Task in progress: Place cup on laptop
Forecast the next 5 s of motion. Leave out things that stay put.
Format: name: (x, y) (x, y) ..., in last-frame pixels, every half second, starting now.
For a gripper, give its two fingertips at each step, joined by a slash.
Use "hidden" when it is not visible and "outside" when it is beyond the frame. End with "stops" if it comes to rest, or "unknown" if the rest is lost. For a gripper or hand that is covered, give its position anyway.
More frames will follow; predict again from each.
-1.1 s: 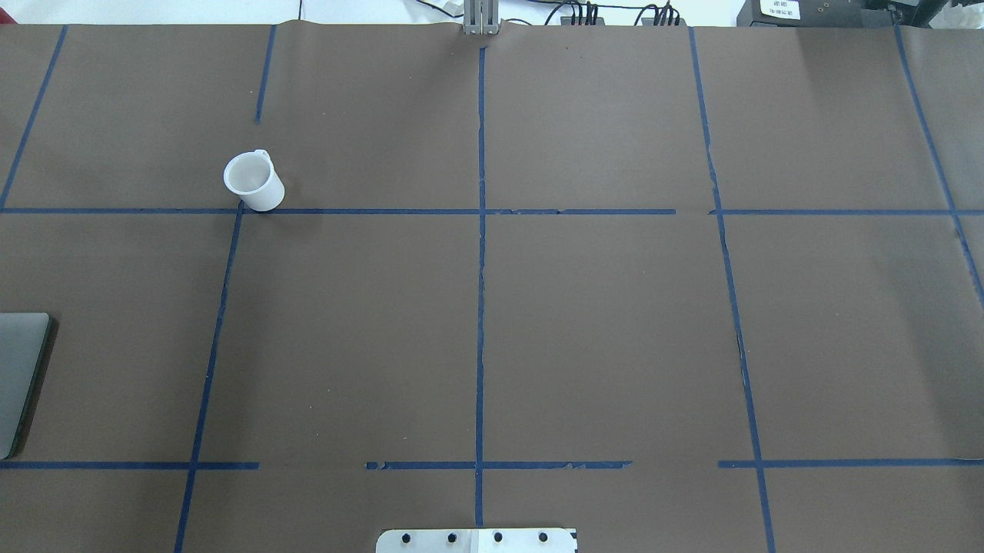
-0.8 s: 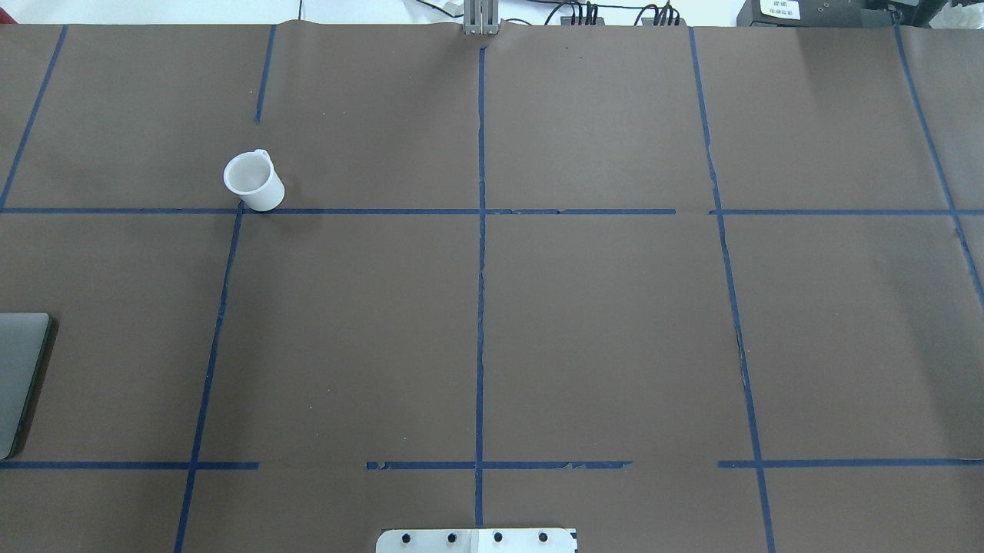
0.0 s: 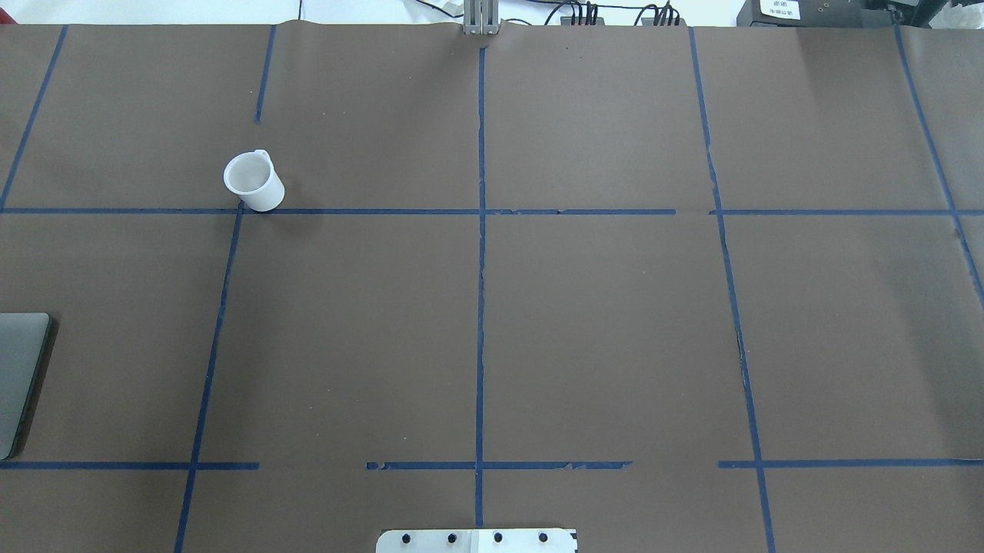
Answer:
white cup with handle: (254, 180) (254, 180) (254, 180) (254, 180) (255, 180) (258, 180) (193, 189) hidden hidden hidden hidden
robot's left gripper: outside outside/(39, 170) (150, 132)/(200, 134) (215, 142)/(264, 140) (245, 161)/(284, 160) (266, 161)/(274, 161) (213, 159)/(221, 160) (56, 215)/(65, 217) outside outside outside

